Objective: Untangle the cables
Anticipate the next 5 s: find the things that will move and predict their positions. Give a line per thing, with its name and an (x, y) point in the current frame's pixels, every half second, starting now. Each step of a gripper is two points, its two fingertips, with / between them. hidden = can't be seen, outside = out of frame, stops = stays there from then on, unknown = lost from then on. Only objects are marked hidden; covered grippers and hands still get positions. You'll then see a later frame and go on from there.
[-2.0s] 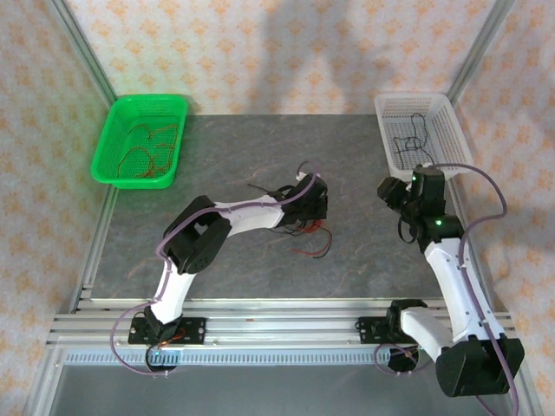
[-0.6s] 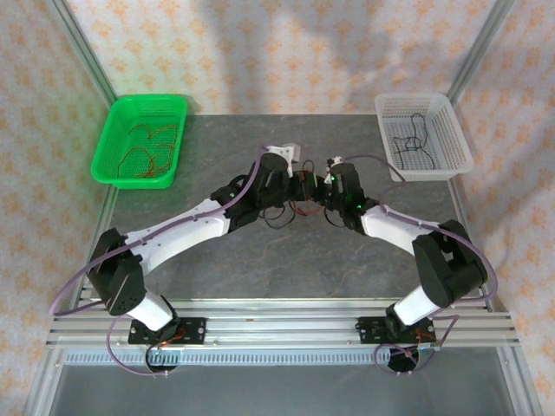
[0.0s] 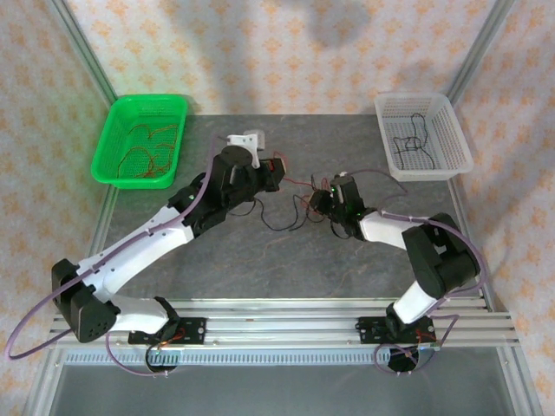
red cable: (295, 177) (273, 153) (246, 134) (200, 132) (162, 144) (152, 158) (150, 163) stops
robot's left gripper: (282, 162)/(282, 162) (267, 140)/(267, 140) (230, 106)/(230, 106) (187, 95)/(187, 95) (141, 91)/(141, 91) (134, 114)/(134, 114) (143, 144)/(150, 140) (139, 151)/(157, 140) (157, 129)/(177, 118) (196, 147)/(218, 138) (198, 166)/(219, 157)
robot's right gripper: (314, 198)/(319, 201) (317, 209)/(322, 212) (314, 207)/(325, 213) (316, 198)/(337, 206) (321, 200)/(342, 208) (322, 207)/(344, 214) (323, 209)/(345, 217) (325, 210)/(345, 217) (321, 219)/(338, 225) (312, 209)/(321, 210) (309, 207)/(316, 206)

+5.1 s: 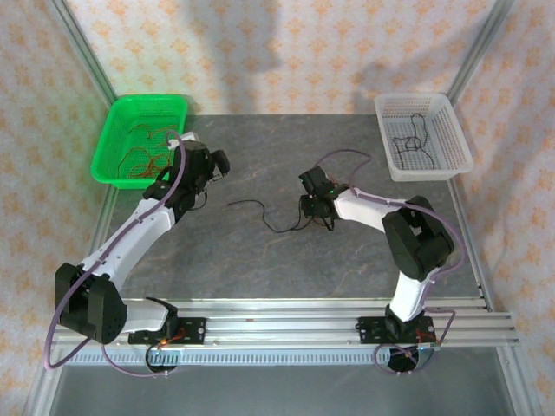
red cable: (326, 199) (324, 199) (320, 203) (316, 205) (315, 206) (314, 208) (313, 210) (310, 213) stops
black cable: (313, 207) (312, 205) (308, 202) (305, 199) (305, 198) (305, 195) (311, 189) (321, 182) (344, 163) (384, 134) (398, 134)
black cable: (277, 217) (277, 211) (278, 208) (278, 205) (278, 205) (279, 204) (281, 205) (285, 210) (287, 212) (289, 214) (291, 217)
robot's left gripper: (198, 166)/(219, 157) (201, 167)/(221, 157) (221, 179)/(242, 172) (265, 213)/(284, 219) (275, 220)/(293, 229) (279, 210)/(298, 218) (283, 208)/(285, 209) (272, 213)/(272, 213) (270, 216)/(270, 216) (270, 221)/(270, 221) (264, 224)/(270, 225)
robot's right gripper: (309, 207)/(316, 207) (313, 205)/(313, 205) (308, 196)/(308, 196) (308, 194)/(308, 194) (308, 193)/(308, 193) (308, 192)/(308, 192) (313, 186)/(313, 186) (334, 173)/(334, 173) (364, 138)/(364, 138) (428, 101)/(428, 101) (452, 104)/(452, 104)

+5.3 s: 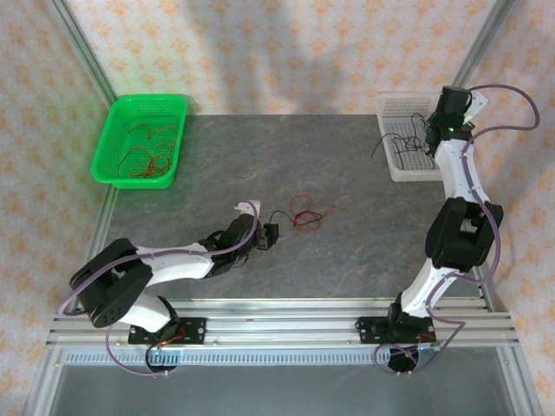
black cable: (406, 133) (414, 123) (431, 97) (420, 128) (411, 147) stops
black cable: (293, 219) (298, 226) (298, 226) (298, 226) (298, 226) (298, 226) (298, 226) (298, 226) (299, 228) (301, 230) (303, 233)
robot's left gripper: (258, 223)/(274, 225) (245, 217)/(273, 220) (243, 213)/(272, 216) (243, 213)/(271, 215) (244, 213)/(272, 215) (247, 211)/(274, 213) (264, 207)/(284, 209) (281, 201)/(295, 204) (285, 203)/(296, 207) (289, 203)/(289, 203) (292, 197)/(292, 197)
robot's right gripper: (455, 119)/(455, 119) (465, 93)/(465, 93) (488, 56)/(488, 56) (460, 90)/(460, 90) (420, 147)/(423, 149) (414, 139)/(435, 151) (422, 125)/(445, 140) (397, 167)/(417, 179) (390, 192)/(407, 204) (378, 196)/(393, 207) (328, 206)/(342, 215)

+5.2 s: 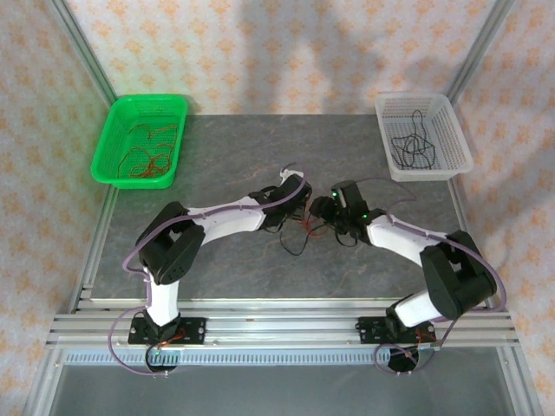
red cable: (309, 218) (307, 216) (306, 214) (303, 206) (298, 198) (294, 192) (274, 195) (267, 196) (264, 173) (238, 160) (197, 157)
black cable: (304, 234) (302, 233) (300, 232) (299, 224) (301, 220) (312, 221) (321, 224) (325, 224) stops
robot's left gripper: (293, 201)/(293, 201) (289, 198)/(289, 198) (290, 196)/(290, 196) (292, 189)/(292, 189) (287, 181)/(287, 181) (271, 177)/(271, 177) (243, 170)/(243, 170) (239, 172)/(239, 172) (234, 150)/(234, 150) (204, 120)/(204, 120) (130, 103)/(130, 103)
robot's right gripper: (315, 208)/(329, 217) (310, 208)/(324, 218) (305, 211)/(319, 221) (307, 212)/(315, 217) (317, 217)/(317, 217) (330, 223)/(330, 223) (345, 221)/(345, 221) (358, 212)/(360, 214) (332, 204)/(343, 210) (323, 207)/(338, 214) (322, 207)/(337, 214)

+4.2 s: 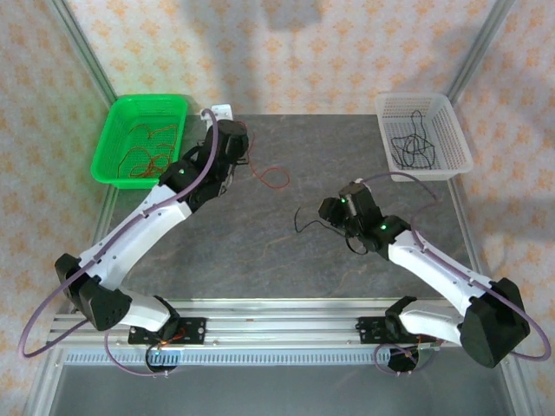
red cable: (263, 162) (221, 159) (180, 155) (139, 152) (145, 161) stops
robot's left gripper: (226, 134)/(226, 134) (172, 109)/(172, 109) (112, 100)/(112, 100) (98, 123)/(98, 123) (128, 155)/(128, 155) (130, 165)/(140, 158) (143, 154)/(169, 139) (144, 150)/(172, 134) (186, 167)/(217, 156) (206, 185)/(237, 178) (207, 187)/(238, 180)
robot's right gripper: (325, 207)/(338, 213) (322, 208)/(337, 214) (323, 209)/(338, 216) (325, 214)/(340, 220) (321, 217)/(336, 223) (320, 217)/(336, 223) (316, 219)/(335, 226) (309, 227)/(331, 235) (301, 218)/(318, 231) (298, 223)/(303, 230) (308, 224)/(308, 224)

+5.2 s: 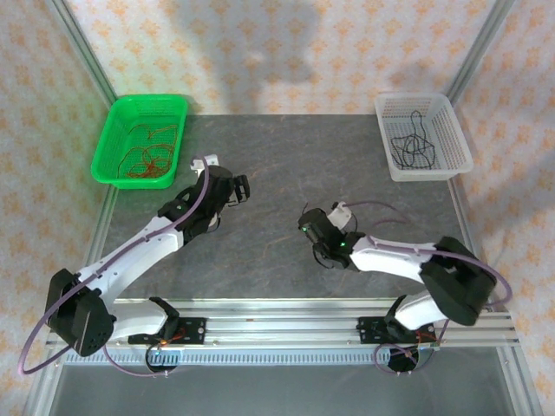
black cable: (329, 223) (362, 175) (395, 127) (425, 121) (420, 133) (417, 139) (414, 144) stops
robot's left gripper: (208, 187)/(239, 180) (215, 192)/(245, 186) (221, 198)/(250, 192) (223, 198)/(252, 193) (224, 199)/(254, 196) (220, 199)/(250, 195) (213, 197)/(243, 194) (196, 203)/(229, 201) (143, 224)/(174, 208) (111, 220)/(137, 196) (146, 212)/(176, 202)
robot's right gripper: (313, 220)/(313, 220) (343, 178)/(343, 178) (386, 129)/(386, 129) (415, 112)/(415, 112) (406, 119)/(406, 119) (396, 138)/(397, 139) (390, 130)/(406, 148) (404, 133)/(426, 154) (402, 182)/(429, 199) (389, 205)/(417, 217) (383, 200)/(413, 208)

